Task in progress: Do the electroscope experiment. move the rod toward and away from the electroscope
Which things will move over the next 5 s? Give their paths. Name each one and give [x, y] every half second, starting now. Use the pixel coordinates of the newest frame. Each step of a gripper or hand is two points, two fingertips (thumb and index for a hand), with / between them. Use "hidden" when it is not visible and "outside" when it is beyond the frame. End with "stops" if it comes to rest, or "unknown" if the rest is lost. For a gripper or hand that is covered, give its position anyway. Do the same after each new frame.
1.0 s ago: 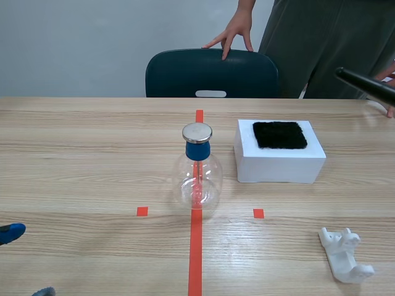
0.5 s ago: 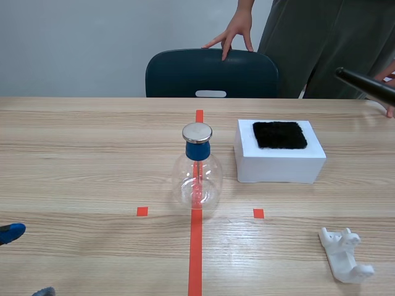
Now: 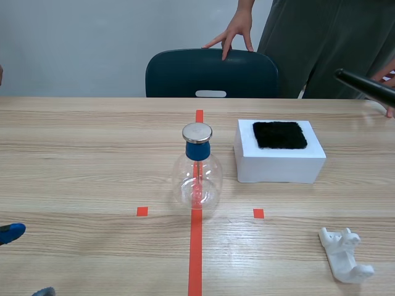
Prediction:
black rod: [369, 86] [367, 70] [343, 43] [315, 79] [285, 99] [277, 106] [287, 90] [320, 74] [330, 106] [334, 150] [337, 169]
right gripper: outside outside outside [381, 80]/[384, 63] [337, 97]/[338, 81] [325, 102]/[326, 85] [346, 92]/[349, 74] outside outside outside outside
hand of person in dark trousers on the left: [252, 51]/[223, 60] [252, 51]/[223, 60] [252, 51]/[223, 60] [252, 51]/[223, 60] [252, 51]/[223, 60] [241, 48]/[214, 50] [246, 45]/[236, 50] [261, 42]/[257, 49] [267, 34]/[265, 41] [269, 24]/[270, 29] [272, 21]/[274, 26]
hand of person in dark trousers on the right: [389, 117]/[368, 85] [389, 117]/[365, 91] [389, 117]/[365, 91] outside outside outside outside outside outside outside [365, 43]/[365, 53]
second person's hand: outside [12, 84]/[12, 89] [60, 81]/[62, 83] [48, 94]/[62, 96] outside [49, 85]/[81, 80] [23, 93]/[41, 94] [20, 96]/[37, 97] outside outside outside

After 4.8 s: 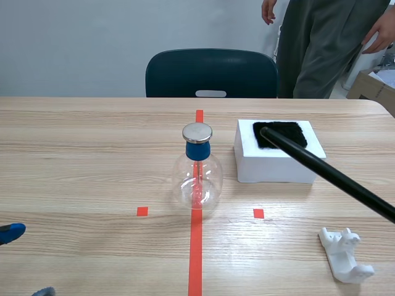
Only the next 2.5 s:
black rod: [336, 177] [338, 156] stops
hand of person in dark trousers on the left: [270, 18]/[273, 23] [274, 25]/[275, 30] outside outside outside [282, 52]/[277, 59]
hand of person in dark trousers on the right: [362, 44]/[363, 53] [369, 43]/[368, 54] [365, 53]/[366, 61] [362, 64]/[364, 68] outside outside

